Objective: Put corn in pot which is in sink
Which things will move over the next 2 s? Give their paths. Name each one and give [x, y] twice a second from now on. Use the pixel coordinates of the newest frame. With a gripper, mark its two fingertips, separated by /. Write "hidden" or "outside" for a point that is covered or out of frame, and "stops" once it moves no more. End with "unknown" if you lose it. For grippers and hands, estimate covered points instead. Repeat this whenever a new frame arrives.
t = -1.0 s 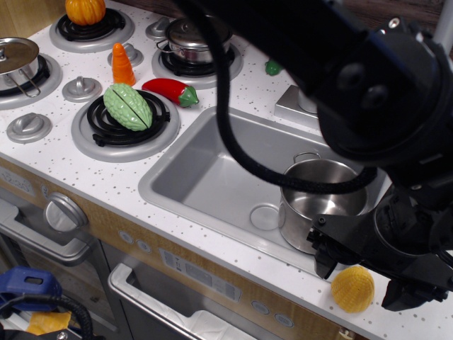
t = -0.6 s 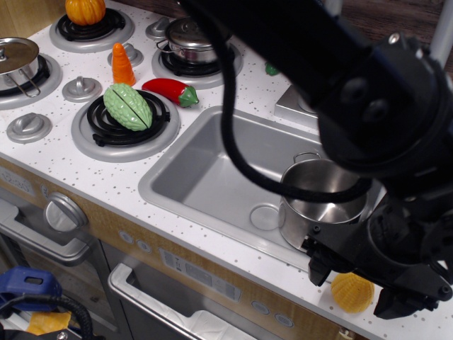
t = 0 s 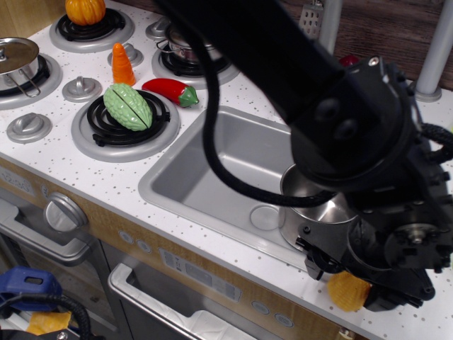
yellow toy corn: [349, 288] [341, 276] [338, 242] [329, 193] [321, 178]
black robot gripper: [315, 277]/[369, 307] [319, 267]/[363, 290] [320, 229]/[360, 254] [312, 186]/[348, 206] [306, 171]/[337, 190]

